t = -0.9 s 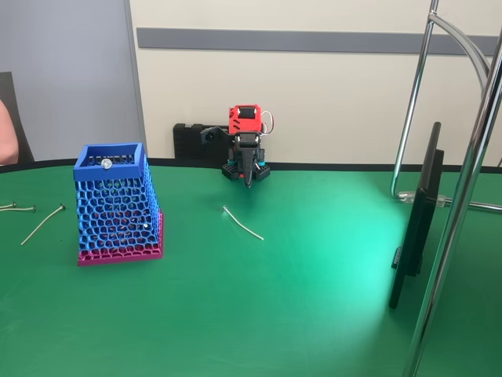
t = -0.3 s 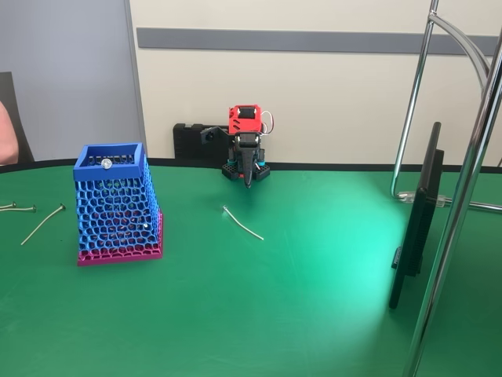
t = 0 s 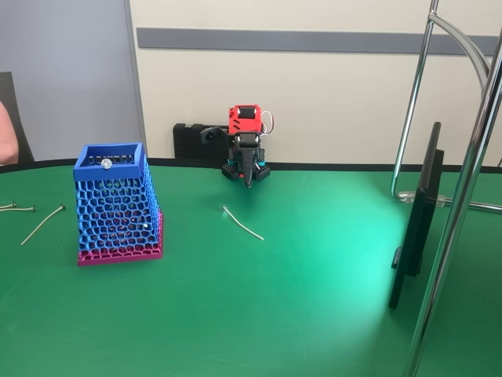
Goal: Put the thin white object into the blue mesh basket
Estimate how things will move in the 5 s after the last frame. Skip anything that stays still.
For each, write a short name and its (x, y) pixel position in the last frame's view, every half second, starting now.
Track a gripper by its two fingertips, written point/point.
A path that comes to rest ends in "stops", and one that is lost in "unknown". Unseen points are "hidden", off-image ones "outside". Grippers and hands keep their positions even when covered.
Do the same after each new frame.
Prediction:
black robot gripper: (248, 185)/(249, 188) (248, 185)/(249, 188) (249, 188)/(249, 189) (246, 189)/(248, 191) (242, 187)/(244, 188) (234, 186)/(236, 187) (229, 193)/(234, 193) (226, 202)/(233, 200) (223, 210)/(232, 207) (222, 210)/(229, 208) (222, 209)/(226, 207)

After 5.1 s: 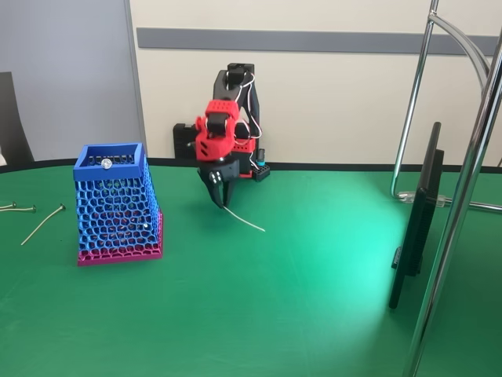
white candle wick with metal tab: (242, 220) (189, 166) (144, 113) (106, 95) (91, 126) (120, 161) (125, 162) hidden hidden hidden hidden
black robot gripper: (222, 208)/(226, 207) (170, 169)/(174, 167) (120, 112)/(124, 114) (83, 72)/(86, 78) (74, 100)/(77, 97) (103, 141)/(106, 139) (123, 145)/(125, 140) (163, 151)/(162, 148) (204, 162)/(203, 160) (221, 172)/(220, 172) (238, 182)/(238, 185)

